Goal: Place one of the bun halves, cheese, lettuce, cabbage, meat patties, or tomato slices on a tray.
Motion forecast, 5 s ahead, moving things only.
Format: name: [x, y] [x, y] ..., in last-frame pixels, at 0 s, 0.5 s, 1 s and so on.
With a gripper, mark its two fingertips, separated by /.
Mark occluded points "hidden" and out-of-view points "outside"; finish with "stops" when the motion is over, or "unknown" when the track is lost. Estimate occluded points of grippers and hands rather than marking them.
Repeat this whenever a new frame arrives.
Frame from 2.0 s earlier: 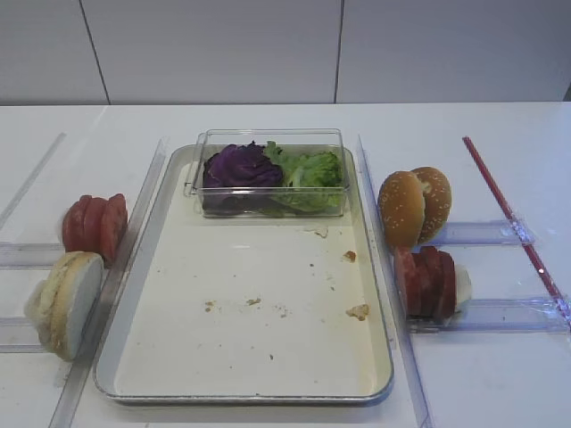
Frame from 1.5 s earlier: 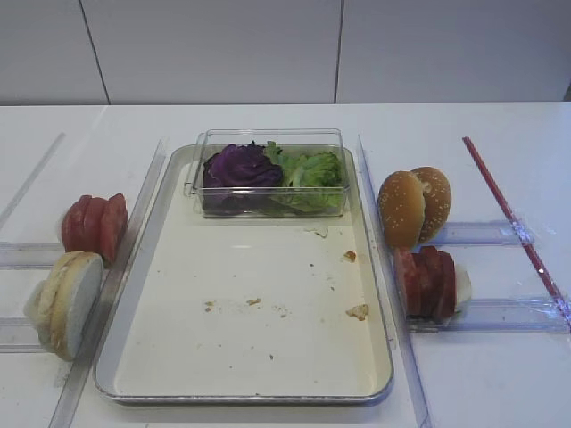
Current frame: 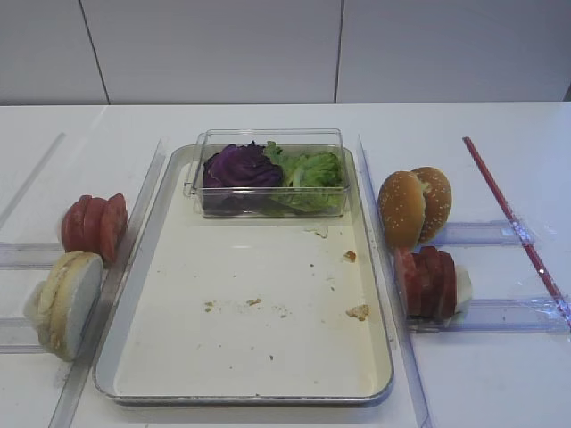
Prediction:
robot's left gripper: outside outside outside outside outside [5, 268]/[38, 276] [30, 259]/[70, 263] [46, 250]/[86, 251] [59, 238]/[97, 239] [68, 262]/[106, 265] [83, 274]/[119, 277]

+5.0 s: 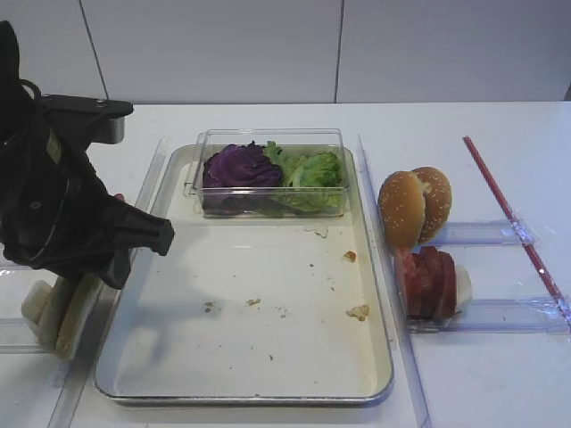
plain white bun half: [80, 309] [74, 307] [72, 307] [71, 305] [72, 305] [77, 292] [84, 271] [113, 264] [147, 260] [204, 256] [235, 279]
plain white bun half: [61, 304] [48, 303] [48, 303] [51, 302] [52, 301] [57, 296] [66, 288] [70, 282] [73, 277] stops
robot's left gripper: [81, 273]/[117, 277] [50, 278]/[83, 284] [55, 279]/[79, 283] [59, 280]/[76, 283] [60, 280]/[74, 283] [60, 278]/[72, 280] [63, 249]/[76, 251] [76, 237]/[88, 238] [131, 237]/[142, 237] [199, 224]/[209, 222] [222, 258]/[231, 257]

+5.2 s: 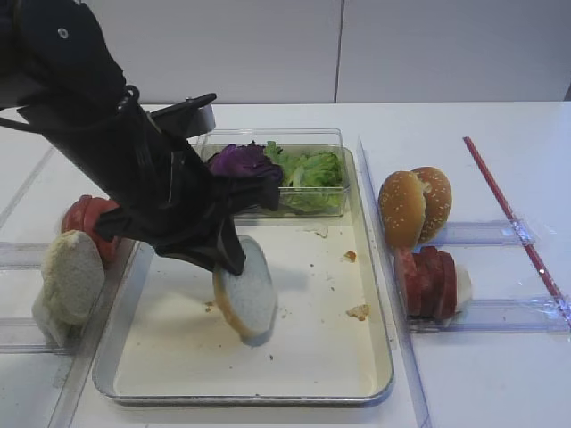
plain white bun half: [244, 286] [259, 291] [260, 293] [271, 293] [269, 298] [269, 307] stops
robot's left gripper: [228, 265]/[237, 264] [246, 276]/[255, 274] [242, 285]/[248, 282] [247, 285]/[253, 282] [239, 288]/[258, 280] [224, 300]/[254, 292] [222, 299]/[252, 293] [208, 279]/[238, 280] [162, 246]/[194, 251] [10, 194]/[50, 209] outside

